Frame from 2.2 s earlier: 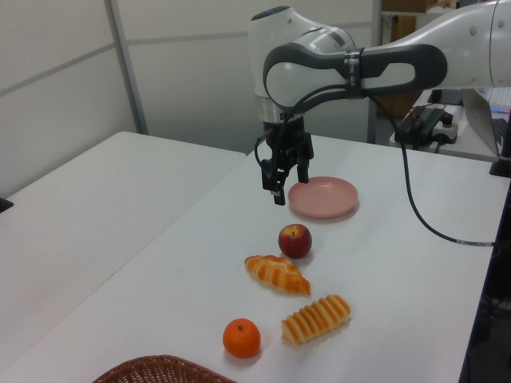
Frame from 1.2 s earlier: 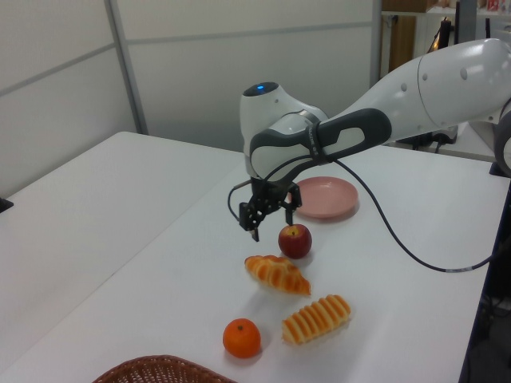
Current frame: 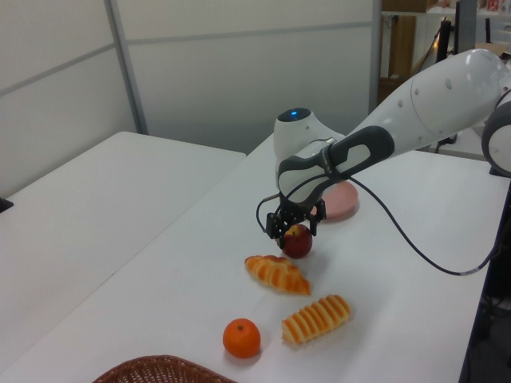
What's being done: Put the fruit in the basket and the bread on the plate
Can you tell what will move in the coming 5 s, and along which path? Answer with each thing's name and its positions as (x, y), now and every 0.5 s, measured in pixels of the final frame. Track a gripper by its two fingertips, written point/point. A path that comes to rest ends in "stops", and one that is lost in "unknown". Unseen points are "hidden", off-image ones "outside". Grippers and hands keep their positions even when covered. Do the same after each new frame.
red apple: (295, 241) (289, 239) (252, 255) (214, 326) hidden hidden hidden hidden hidden hidden hidden
croissant: (278, 274) (278, 274) (278, 274) (278, 274) (278, 274) (278, 274) (278, 274) (278, 274) (278, 274) (278, 271) (284, 243)
gripper: (312, 235)/(281, 247) (307, 231)/(278, 242) (262, 239)/(234, 258) (228, 321)/(199, 356) (226, 369)/outside (222, 335)/(189, 377) (262, 250)/(233, 277) (286, 250)/(260, 272) (303, 260)/(276, 281) (301, 272)/(279, 289) (290, 243)/(280, 247)

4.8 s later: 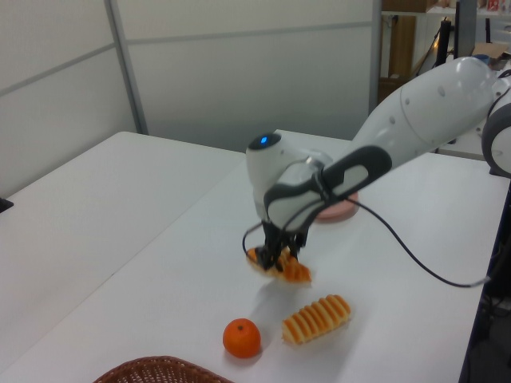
croissant: (279, 266) (293, 203) (331, 188) (335, 194) stops
orange: (242, 338) (242, 338) (242, 338) (242, 338) (242, 338) (242, 338) (242, 338) (242, 338) (239, 341) (229, 335) (207, 325)
gripper: (294, 264)/(280, 274) (303, 202)/(295, 204) (342, 191)/(335, 191) (346, 193)/(331, 194) (360, 179)/(332, 185) (332, 181)/(306, 192) (280, 242)/(253, 262) (256, 292)/(228, 319) (248, 331)/(221, 363) (243, 330)/(219, 356) (222, 304)/(192, 326)

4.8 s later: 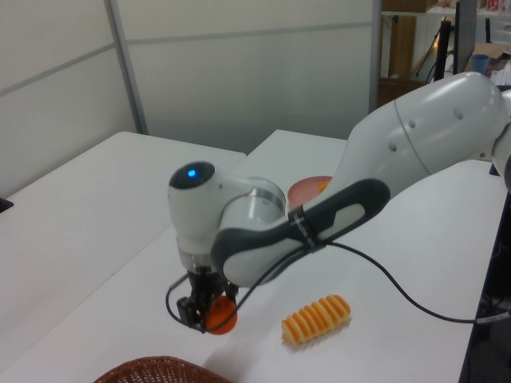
orange: (218, 315) (188, 342) hidden hidden hidden hidden hidden hidden hidden hidden hidden
long ridged bread roll: (316, 319) (316, 319) (316, 319) (316, 319) (316, 319) (316, 319) (316, 319) (316, 319) (316, 320) (290, 279) (286, 172)
gripper: (231, 309)/(204, 332) (204, 327)/(171, 351) (203, 355)/outside (241, 320)/(211, 359) (276, 242)/(274, 274) (287, 261)/(298, 292) (296, 271)/(311, 303) (303, 293)/(321, 325) (305, 307)/(322, 341) (295, 289)/(295, 309) (286, 172)/(277, 175)

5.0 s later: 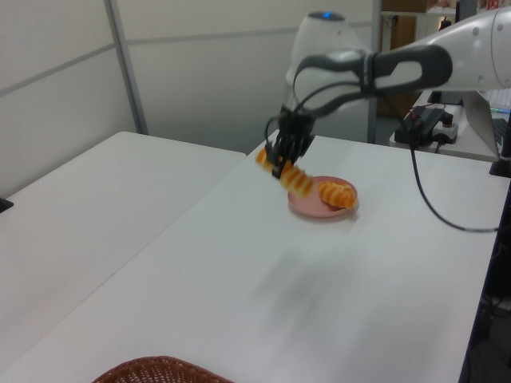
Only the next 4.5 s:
long ridged bread roll: (285, 172) (304, 178) (320, 180) (320, 187) (312, 194) stops
gripper: (284, 176)/(275, 180) (306, 180)/(296, 182) (326, 180)/(315, 180) (336, 182)/(315, 183) (330, 180)/(300, 185) (308, 179)/(280, 194) (298, 199)/(274, 219) (302, 188)/(279, 209) (305, 180)/(282, 200) (307, 179)/(284, 199)

